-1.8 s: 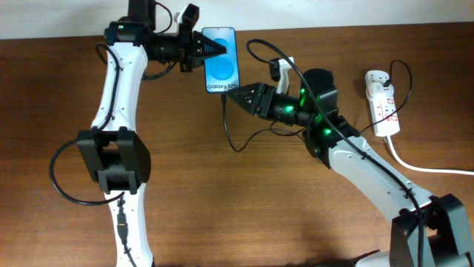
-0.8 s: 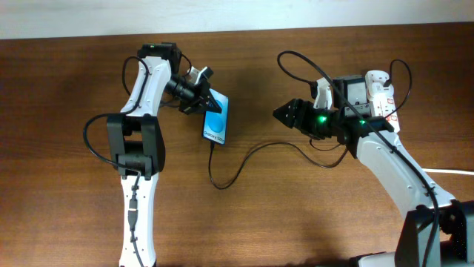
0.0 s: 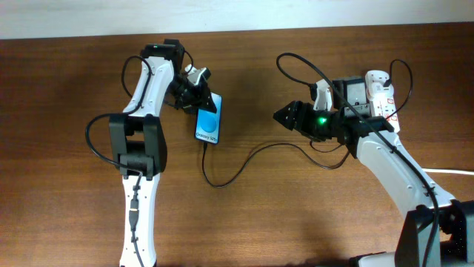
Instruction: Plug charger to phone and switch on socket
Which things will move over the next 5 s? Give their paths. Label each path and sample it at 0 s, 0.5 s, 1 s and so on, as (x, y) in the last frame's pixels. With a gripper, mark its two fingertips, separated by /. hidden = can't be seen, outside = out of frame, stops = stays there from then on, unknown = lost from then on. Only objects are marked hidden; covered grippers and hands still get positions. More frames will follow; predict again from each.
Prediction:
robot's left gripper: (210, 113)/(217, 110) (194, 115)/(207, 112) (163, 84)/(185, 79) (153, 74)/(187, 67) stops
robot's right gripper: (276, 116)/(292, 124) (273, 115)/(295, 125) (277, 109)/(302, 117) (304, 99)/(340, 104) (353, 97)/(390, 111) (449, 86)/(468, 114) (436, 87)/(454, 113) (407, 97)/(432, 117) (393, 100)/(418, 118) stops

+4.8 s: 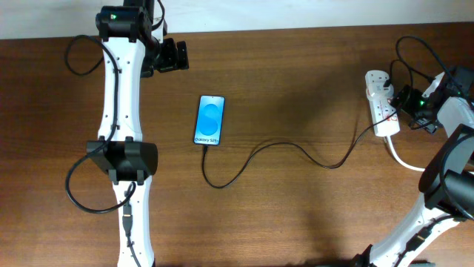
robot's right gripper: (392, 101)/(417, 119) (390, 100)/(416, 118) (388, 102)/(414, 120) (434, 96)/(460, 120) (424, 46)/(464, 61) (365, 97)/(407, 98) (358, 93)/(403, 91) (342, 137)/(387, 128) (334, 155)/(374, 150) (327, 162)/(364, 159) (327, 162)/(365, 159)

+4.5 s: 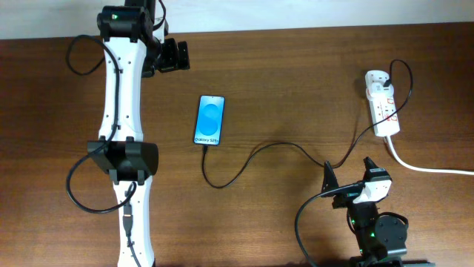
robot's left gripper: (154, 74)/(188, 67) (154, 74)/(188, 67) (154, 74)/(188, 67) (154, 74)/(188, 67) (151, 78)/(186, 72) (104, 90)/(148, 83) (109, 120)/(153, 118) (115, 152)/(159, 155) (128, 160)/(168, 169) (130, 164)/(169, 173) (130, 164)/(169, 173)

